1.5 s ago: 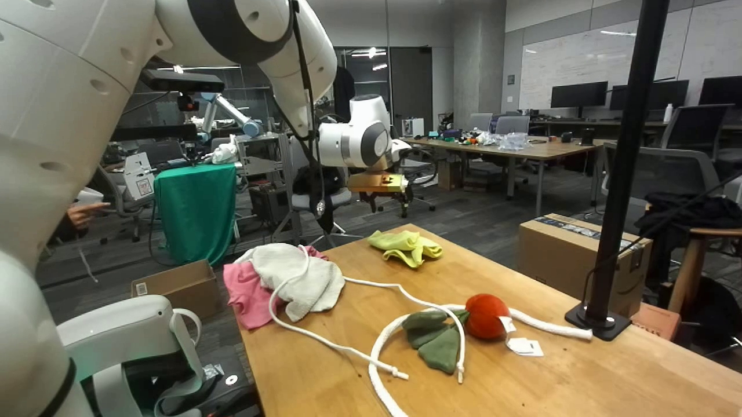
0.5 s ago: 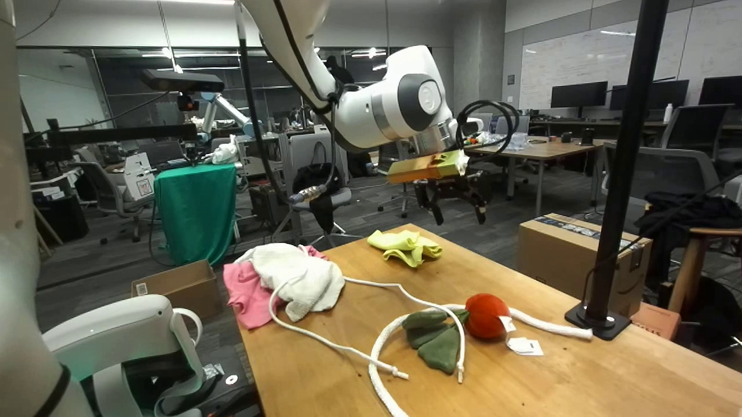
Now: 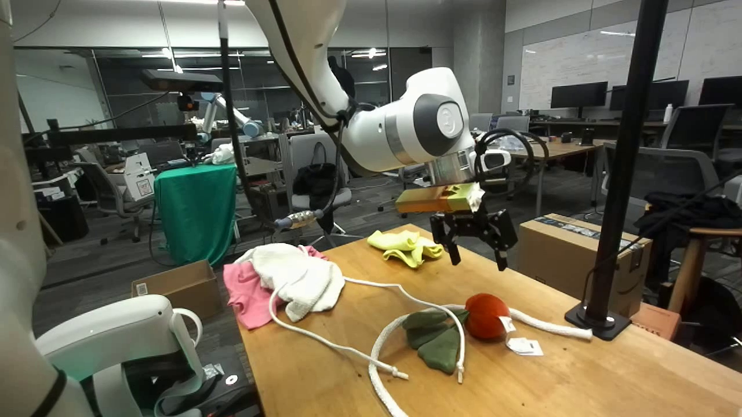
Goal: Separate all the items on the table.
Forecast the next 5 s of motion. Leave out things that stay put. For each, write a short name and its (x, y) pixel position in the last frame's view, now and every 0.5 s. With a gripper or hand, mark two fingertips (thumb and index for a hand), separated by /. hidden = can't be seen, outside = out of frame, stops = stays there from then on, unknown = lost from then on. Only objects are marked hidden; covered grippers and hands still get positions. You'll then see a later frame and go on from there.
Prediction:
red plush radish with green leaves: (460, 330) (460, 330) (460, 330) (463, 331) (468, 331) (477, 336) (486, 338) (494, 335) (531, 310) (587, 282) (638, 288)
thin white rope: (352, 307) (352, 307) (352, 307) (353, 307) (356, 306) (359, 307) (362, 308) (366, 306) (368, 301) (368, 303) (374, 310)
gripper: (502, 267)/(459, 263) (502, 293)/(459, 285) (480, 308)/(442, 294) (480, 318)/(442, 301) (493, 315)/(453, 298) (503, 325)/(461, 310) (510, 335)/(478, 324) (513, 328)/(502, 323) (552, 295)/(542, 293) (617, 261)/(604, 259) (686, 255)/(669, 255)

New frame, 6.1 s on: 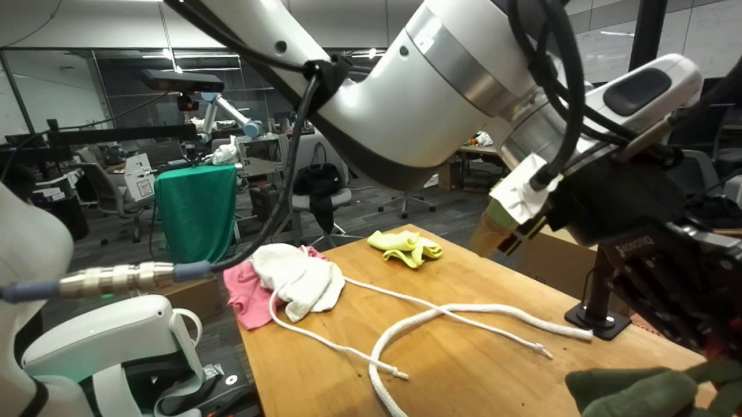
gripper: outside outside outside outside outside/(696, 392) (553, 299)/(511, 292) (456, 291)/(420, 283) (400, 308)/(361, 295) (382, 307)/(339, 297) (394, 308)/(352, 299) (411, 320)/(370, 310)

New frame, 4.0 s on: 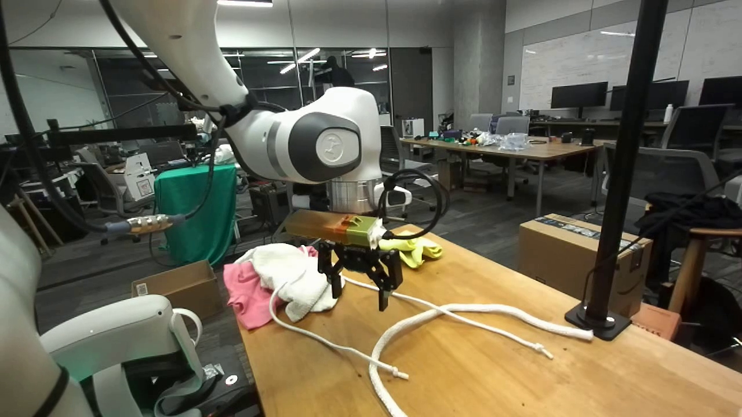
thick white rope: (454, 334) (454, 334) (454, 334) (454, 334) (454, 334) (456, 334) (457, 335) (460, 333) (476, 292) (507, 242) (550, 204)
gripper: (382, 307)/(339, 297) (394, 308)/(352, 299) (411, 320)/(370, 310) (430, 324)/(389, 312) (436, 337)/(396, 320) (434, 343)/(396, 324) (426, 335)/(410, 326) (424, 330)/(420, 328) (472, 260)/(466, 259) (520, 167)/(514, 167) (561, 129)/(555, 130)

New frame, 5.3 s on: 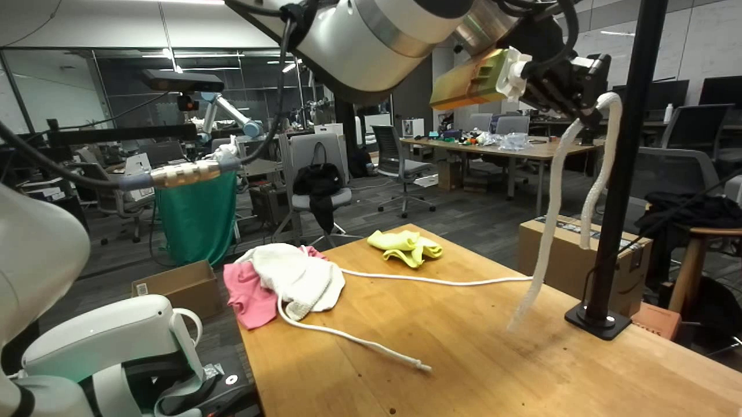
thick white rope: (570, 195) (551, 240) (532, 285) (517, 324) (511, 350) (513, 371) (525, 380) (543, 382) (561, 380) stops
gripper: (597, 123)/(590, 124) (637, 135)/(629, 135) (564, 214)/(559, 213) (560, 273)/(554, 272) (578, 316)/(572, 314) (546, 366)/(539, 364) (509, 399)/(503, 397) outside outside/(490, 410) (514, 368)/(458, 352) (436, 293)/(394, 286)

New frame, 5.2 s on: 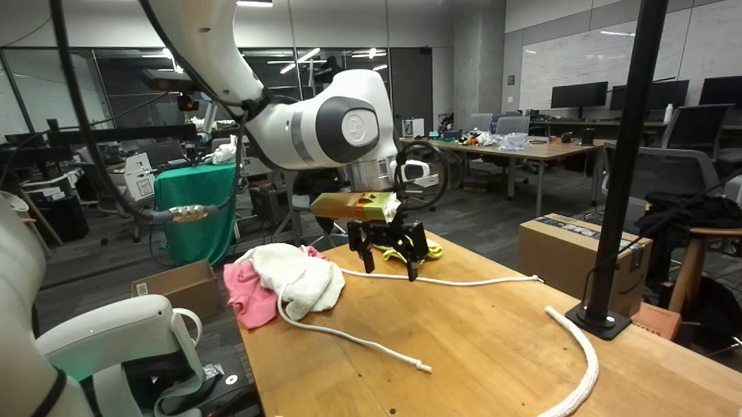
operator's hand: outside (23, 210)/(45, 214) (32, 196)/(54, 200) (41, 190)/(62, 194) (51, 191)/(71, 194) (56, 195)/(76, 198) (56, 197)/(77, 200) (54, 195)/(74, 199) stops
gripper: (413, 278)/(373, 272) (370, 268)/(331, 261) (340, 260)/(303, 252) (307, 251)/(271, 241) (279, 256)/(242, 246) (277, 256)/(240, 247) (282, 261)/(247, 250) (278, 257)/(245, 244) (283, 257)/(250, 246) (276, 261)/(249, 252) (266, 261)/(257, 258)

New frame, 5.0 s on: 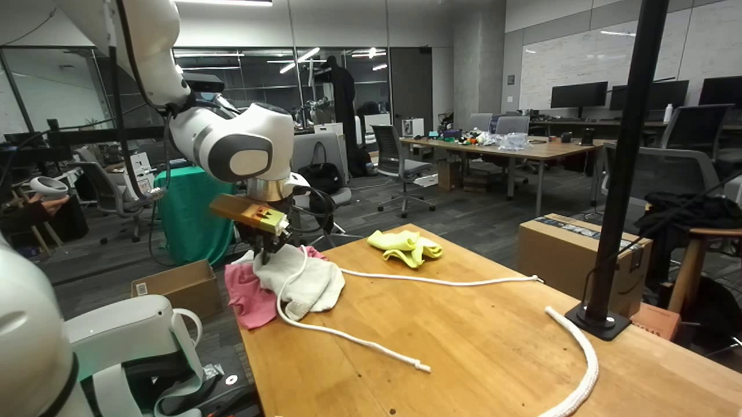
thin white rope: (378, 297) (379, 293) (381, 290) (387, 287) (395, 285) (407, 287) (411, 291) (414, 296) (414, 299) (412, 295) (409, 291)
white towel: (296, 279) (302, 269) (308, 259) (323, 248) (344, 236) (379, 237) (388, 241) (386, 251) (376, 248) (362, 224) (348, 200)
operator's hand: (53, 195)/(72, 197) (49, 186)/(66, 187) (45, 178)/(59, 178) (32, 177)/(46, 176) (14, 180)/(29, 180) outside outside outside outside outside outside
gripper: (266, 261)/(257, 258) (267, 255)/(265, 254) (290, 222)/(288, 221) (316, 200)/(314, 200) (339, 191)/(337, 190) (368, 188)/(366, 187) (386, 192)/(384, 191) (381, 206)/(378, 205) (370, 193)/(367, 192) (358, 188)/(355, 187) (345, 141)/(341, 140)

